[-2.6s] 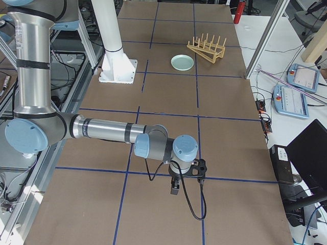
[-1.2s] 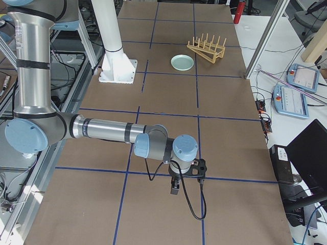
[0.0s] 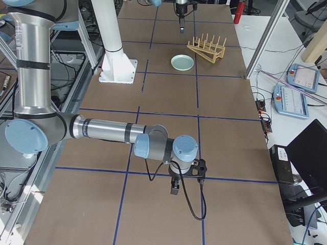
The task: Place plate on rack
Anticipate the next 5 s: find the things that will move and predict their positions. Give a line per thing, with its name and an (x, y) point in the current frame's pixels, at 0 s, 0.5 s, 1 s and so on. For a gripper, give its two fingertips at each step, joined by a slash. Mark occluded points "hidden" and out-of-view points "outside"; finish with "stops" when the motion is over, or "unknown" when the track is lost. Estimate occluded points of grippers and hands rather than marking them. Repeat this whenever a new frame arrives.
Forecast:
pale green plate: (182, 63) (182, 63) (182, 63) (182, 63) (182, 63) (182, 63) (182, 63) (182, 63) (182, 63) (182, 62) (183, 54)
robot's left gripper: (181, 30)/(181, 35) (179, 46)/(179, 53) (176, 62)/(175, 70) (176, 66)/(176, 73) (180, 66)/(179, 73) (181, 67)/(180, 73) (181, 69)/(180, 73) (181, 69)/(180, 73) (181, 70)/(180, 73) (180, 71)/(180, 72) (180, 64)/(180, 65)

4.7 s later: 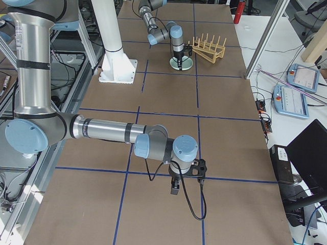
pale green plate: (181, 62) (183, 50) (185, 38) (192, 29) (198, 20) (205, 11) (210, 16) (215, 20) (219, 24) (220, 27) (220, 30)
robot's left gripper: (180, 71)/(180, 71) (181, 58)/(181, 58) (186, 38)/(186, 38) (194, 23)/(194, 23) (202, 12)/(202, 12) (207, 4)/(207, 4) (215, 0)/(216, 0) (220, 10)/(220, 10) (221, 15)/(221, 15) (222, 18)/(222, 17) (221, 22)/(222, 21)

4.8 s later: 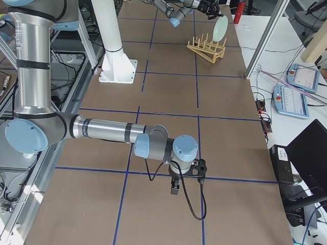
pale green plate: (220, 29) (219, 32) (218, 35) (217, 37) (217, 38) (218, 39) stops
robot's left gripper: (222, 20)/(222, 20) (221, 23)/(221, 23) (220, 27)/(220, 26) (219, 28)/(219, 28) (218, 30)/(219, 28) (215, 32)/(220, 24) (215, 31)/(219, 23) (209, 25)/(210, 22) (206, 17)/(204, 20) (208, 7)/(205, 14) outside/(205, 6)

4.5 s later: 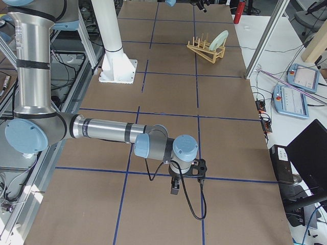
robot's left gripper: (208, 6)/(205, 13) outside/(204, 6) outside outside/(185, 3) outside/(181, 3) outside/(181, 0) outside stops

